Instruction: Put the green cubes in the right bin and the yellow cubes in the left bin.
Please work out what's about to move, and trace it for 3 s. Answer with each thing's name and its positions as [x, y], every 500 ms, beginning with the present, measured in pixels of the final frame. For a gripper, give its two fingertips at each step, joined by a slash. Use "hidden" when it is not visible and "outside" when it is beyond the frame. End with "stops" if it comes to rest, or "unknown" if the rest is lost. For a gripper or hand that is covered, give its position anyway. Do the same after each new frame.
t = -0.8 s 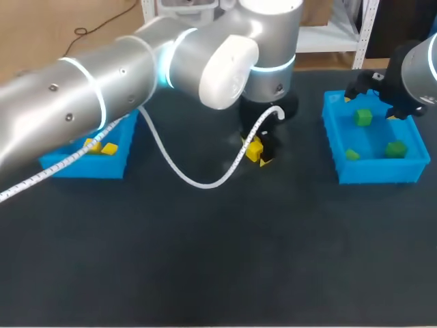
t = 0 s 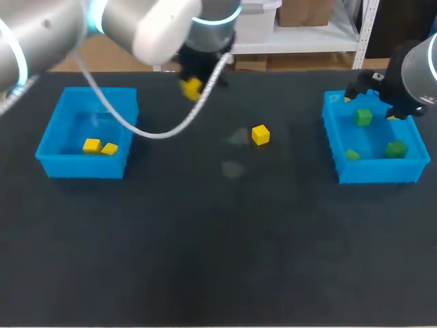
yellow cube: [192, 88] [107, 104] [66, 147] [69, 150] stops
robot's left gripper: [187, 87]/[197, 95] [90, 95]/[104, 100] [88, 99]/[122, 111] [184, 100]/[216, 121] [238, 117]/[260, 141] [253, 123]/[274, 147] [259, 129]/[266, 137]

